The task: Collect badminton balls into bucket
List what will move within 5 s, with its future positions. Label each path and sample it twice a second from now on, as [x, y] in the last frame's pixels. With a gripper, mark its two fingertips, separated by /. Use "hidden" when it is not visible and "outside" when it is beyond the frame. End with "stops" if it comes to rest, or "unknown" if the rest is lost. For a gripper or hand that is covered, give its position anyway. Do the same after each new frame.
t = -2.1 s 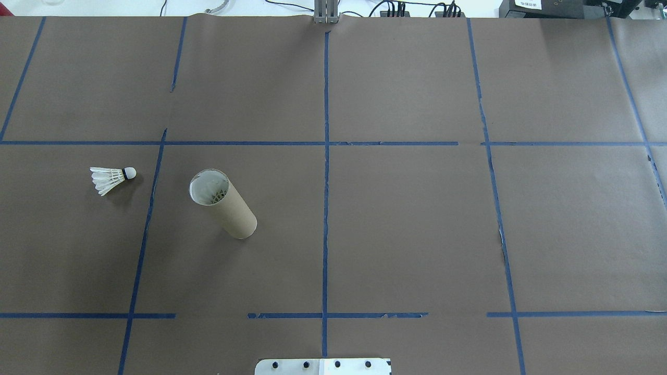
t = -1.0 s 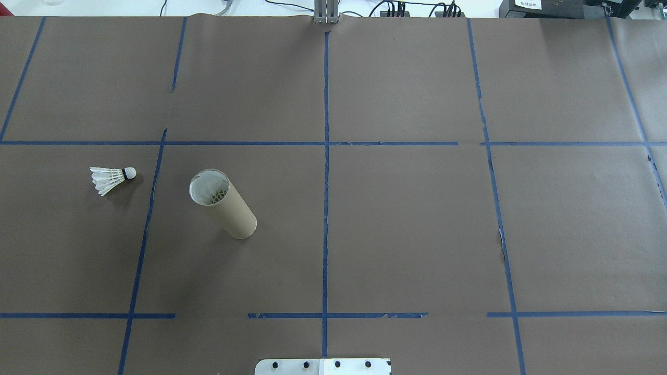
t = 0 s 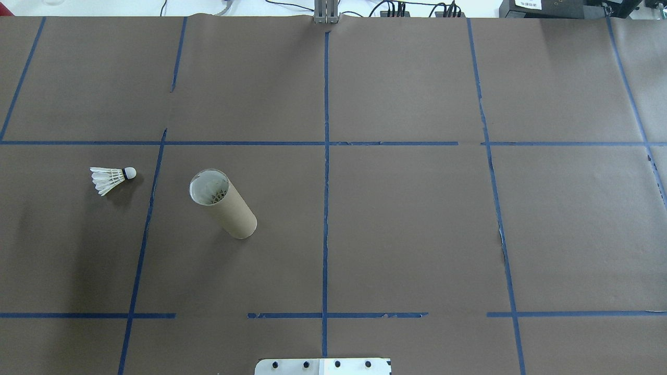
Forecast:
white feather shuttlecock: [110, 179] [110, 179] [110, 179] [110, 179] [110, 179] [111, 180] [108, 187] [111, 192] [109, 194] [104, 197] [99, 184]
black robot gripper: outside outside [40, 148]/[18, 165] [93, 152]/[71, 170] [111, 164]/[91, 179] [113, 174]/[100, 181] [108, 182]/[102, 185] [114, 184]/[108, 188] [115, 186]/[109, 190] [113, 188]/[107, 192] [112, 176]/[106, 179]

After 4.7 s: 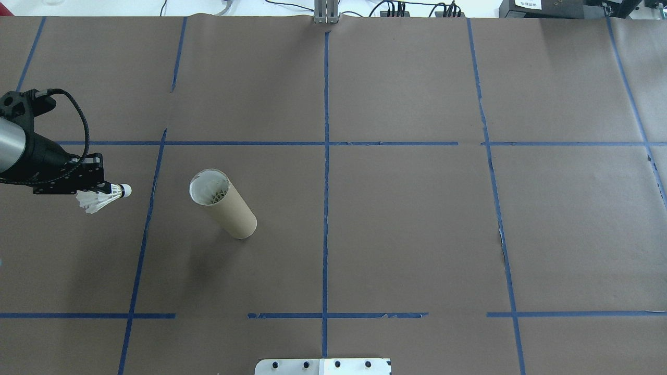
white feather shuttlecock: [101, 197] [100, 178] [105, 166] [134, 161] hidden hidden hidden [210, 186] stops
black robot gripper: [110, 189]/[105, 192] [114, 170]/[108, 173] [127, 160]/[118, 162] [159, 157]/[149, 157] [200, 163]/[190, 163] [217, 169]/[208, 169] [224, 172]/[206, 172] [236, 168]/[190, 169] [221, 127]/[161, 129] [141, 79]/[81, 74] outside

